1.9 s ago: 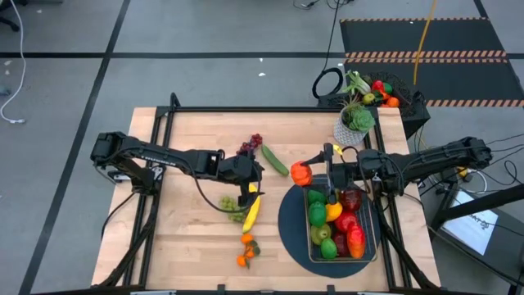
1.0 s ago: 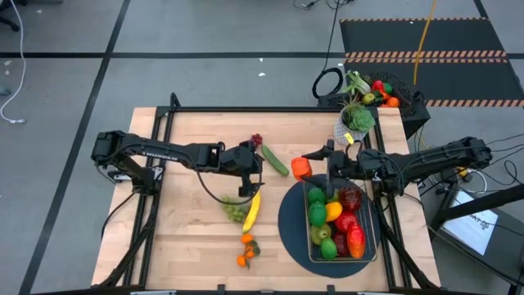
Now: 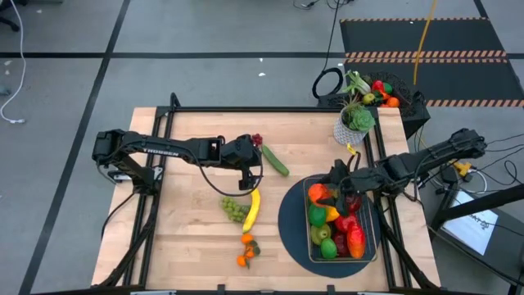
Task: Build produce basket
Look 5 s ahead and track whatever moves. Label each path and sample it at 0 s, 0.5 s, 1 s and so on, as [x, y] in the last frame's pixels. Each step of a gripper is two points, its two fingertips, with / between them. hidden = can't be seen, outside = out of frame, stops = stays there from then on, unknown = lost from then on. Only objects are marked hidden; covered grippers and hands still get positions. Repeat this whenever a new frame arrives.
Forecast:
green cucumber: [274, 161] [274, 161] [274, 161] [274, 161] [274, 161] [274, 161] [273, 162] [271, 160] [268, 154] [264, 148] [266, 150]
robot's left gripper: [261, 154]/[263, 176] [265, 149]/[266, 171] [269, 148]/[267, 169] [274, 154]/[268, 173] [276, 154]/[270, 172] [270, 156]/[266, 169] [268, 157]/[266, 165] [272, 155]/[270, 164] [262, 139]/[265, 150] [260, 143]/[265, 154] [262, 145]/[266, 156]
robot's right gripper: [317, 202]/[317, 185] [320, 199]/[323, 180] [313, 198]/[313, 177] [313, 198]/[313, 177] [313, 198]/[313, 177] [312, 198]/[312, 176] [312, 198]/[311, 176] [311, 196]/[311, 174] stops

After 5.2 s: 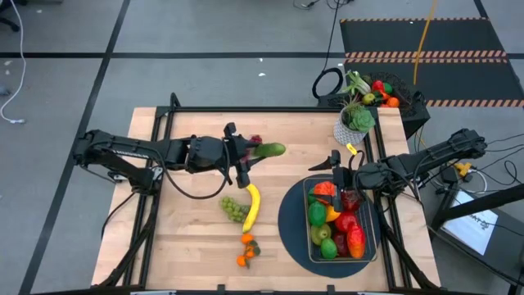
green cucumber: [267, 151] [269, 154] [269, 153] [269, 152] [275, 157] [280, 165] [284, 169] [288, 172] [293, 180] [316, 209] [333, 228]
robot's left gripper: [262, 145]/[266, 157] [264, 144]/[265, 156] [264, 144]/[265, 156] [264, 144]/[266, 156] [271, 152]/[273, 164] [276, 158]/[277, 171] [283, 162]/[284, 174] [282, 162]/[283, 183] [266, 152]/[269, 176] [261, 152]/[265, 170] [258, 166]/[262, 181]
robot's right gripper: [309, 194]/[309, 171] [309, 194]/[309, 171] [308, 194]/[308, 170] [298, 184]/[302, 160] [287, 183]/[293, 158] [289, 184]/[294, 159] [290, 179]/[293, 164] [290, 177]/[292, 167] [294, 180]/[295, 171] [321, 206]/[319, 197] [335, 227]/[332, 219]

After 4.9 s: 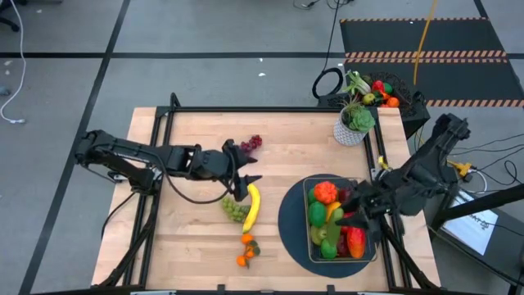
green cucumber: [334, 225] [329, 238] [324, 227] [321, 225] [318, 227] [315, 237] stops
robot's left gripper: [258, 161]/[262, 176] [261, 178]/[266, 193] [264, 185]/[269, 200] [264, 185]/[269, 201] [264, 185]/[269, 201] [265, 185]/[270, 201] [267, 185]/[273, 199] [262, 190]/[270, 208] [248, 193]/[260, 202] [249, 202]/[260, 210] [254, 198]/[260, 203]
robot's right gripper: [336, 223]/[333, 215] [332, 233]/[329, 226] [326, 223]/[325, 215] [326, 220]/[324, 208] [333, 212]/[331, 199] [328, 224]/[326, 217] stops

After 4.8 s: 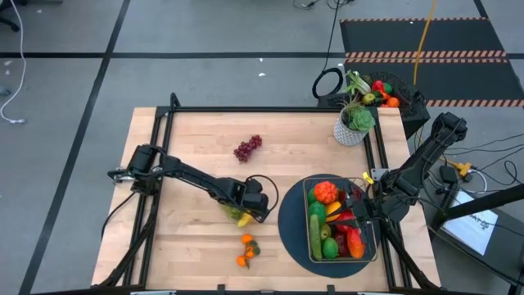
yellow banana: [251, 206] [271, 189] [281, 176] [276, 173] [273, 172] [270, 170] [275, 176] [292, 192] [315, 202] [330, 202] [332, 202]
robot's left gripper: [251, 200]/[259, 206] [265, 192]/[270, 198] [283, 184]/[287, 192] [276, 178]/[280, 186] [270, 174]/[274, 182] [267, 173]/[272, 181] [266, 177]/[275, 196] [259, 185]/[267, 206] stops
robot's right gripper: [329, 224]/[327, 218] [327, 220]/[326, 214] [317, 204]/[317, 198] [294, 194]/[296, 178] [273, 184]/[275, 169] [269, 173]/[271, 164] [270, 176]/[271, 168] [292, 195]/[291, 187] [323, 201]/[319, 194] [340, 202]/[333, 194] [344, 205]/[337, 195]

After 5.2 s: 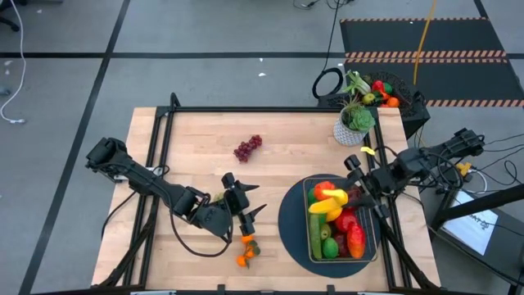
yellow banana: [331, 202] [332, 203] [333, 203] [334, 208] [340, 216] [338, 219] [334, 219] [329, 214] [327, 210] stops
robot's left gripper: [260, 187]/[267, 204] [260, 187]/[267, 204] [260, 187]/[267, 204] [260, 187]/[267, 204] [261, 189]/[267, 206] [261, 188]/[268, 205] [261, 188]/[268, 205] [263, 189]/[269, 207] [257, 202]/[262, 220] [254, 247]/[255, 265] [250, 250]/[252, 264]
robot's right gripper: [343, 206]/[336, 195] [343, 205]/[336, 195] [340, 201]/[334, 193] [338, 203]/[332, 196] [339, 211]/[336, 206] [340, 215]/[337, 210] [337, 217]/[335, 209] [335, 216]/[331, 205] [334, 216]/[327, 201] [327, 219]/[322, 203] [327, 222]/[321, 206]

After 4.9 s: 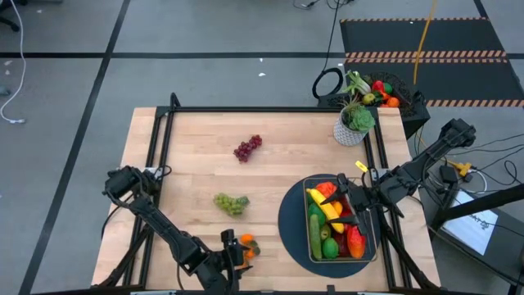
tangerine cluster with leaves: [247, 250] [247, 250] [260, 247] [272, 235] [283, 221] [289, 217] [292, 221] [295, 225] [295, 228] [299, 225] [301, 219]
small round red fruit: hidden hidden hidden hidden hidden hidden hidden hidden hidden [313, 31] [335, 46]
robot's left gripper: [250, 250]/[252, 267] [250, 250]/[251, 255] [260, 244]/[260, 245] [274, 230]/[274, 231] [287, 206]/[287, 208] [299, 221]/[298, 223] [301, 224]/[300, 226] [304, 226]/[304, 228] [305, 220]/[304, 224] [293, 205]/[295, 223] [283, 195]/[287, 211]
robot's right gripper: [327, 222]/[321, 206] [328, 223]/[321, 207] [328, 223]/[321, 207] [324, 226]/[318, 210] [315, 233]/[309, 217] [303, 234]/[299, 217] [296, 229]/[293, 214] [296, 229]/[294, 217] [295, 224]/[295, 222] [298, 223]/[298, 221] [303, 218]/[303, 217]

